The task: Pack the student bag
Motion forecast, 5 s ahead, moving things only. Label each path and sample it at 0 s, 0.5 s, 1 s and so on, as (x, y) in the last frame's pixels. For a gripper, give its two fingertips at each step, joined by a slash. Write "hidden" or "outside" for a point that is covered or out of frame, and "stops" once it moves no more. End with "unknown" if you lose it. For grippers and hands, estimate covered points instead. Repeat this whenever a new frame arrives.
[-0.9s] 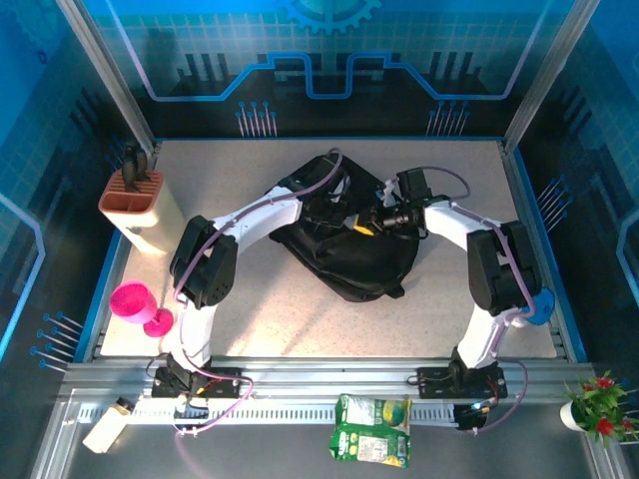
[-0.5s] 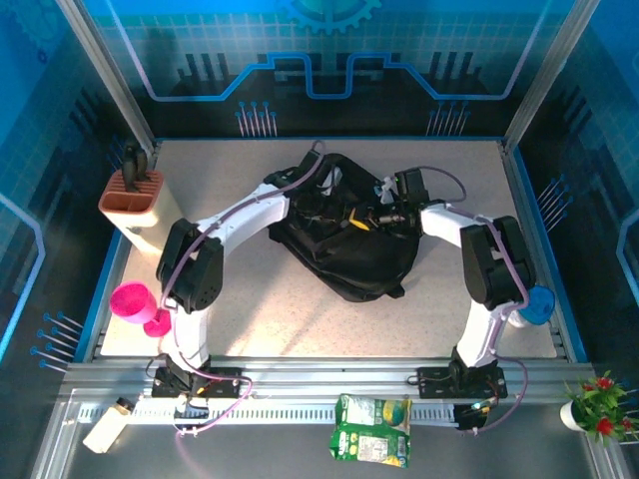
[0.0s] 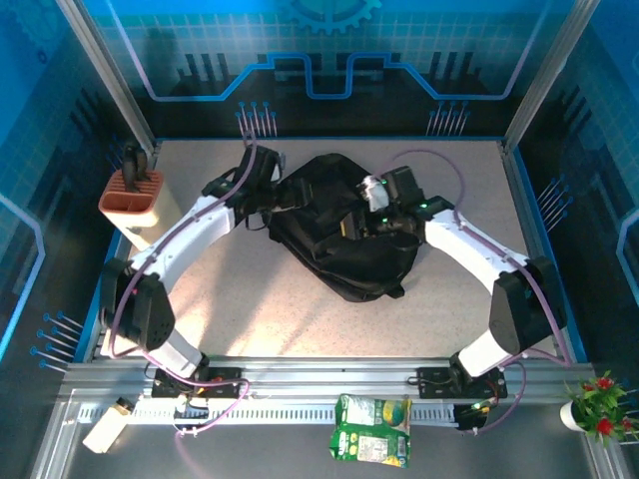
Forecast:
robot's left gripper: (281, 200)/(305, 194) (234, 231)/(265, 215) (242, 236)/(270, 220) (286, 245)/(299, 232) (307, 243)/(312, 237) (311, 240)/(311, 240) (309, 235)/(310, 235) (286, 194)/(299, 186) (220, 216)/(255, 208) (178, 244)/(214, 232) (192, 238)/(226, 232)
robot's right gripper: (345, 228)/(360, 226) (312, 240)/(328, 228) (319, 235)/(321, 234) (321, 223)/(321, 223) (319, 227)/(320, 227) (348, 213)/(349, 213) (378, 197)/(378, 197) (374, 200)/(390, 202) (418, 195)/(457, 202) (445, 231)/(481, 242) (429, 233)/(465, 235)

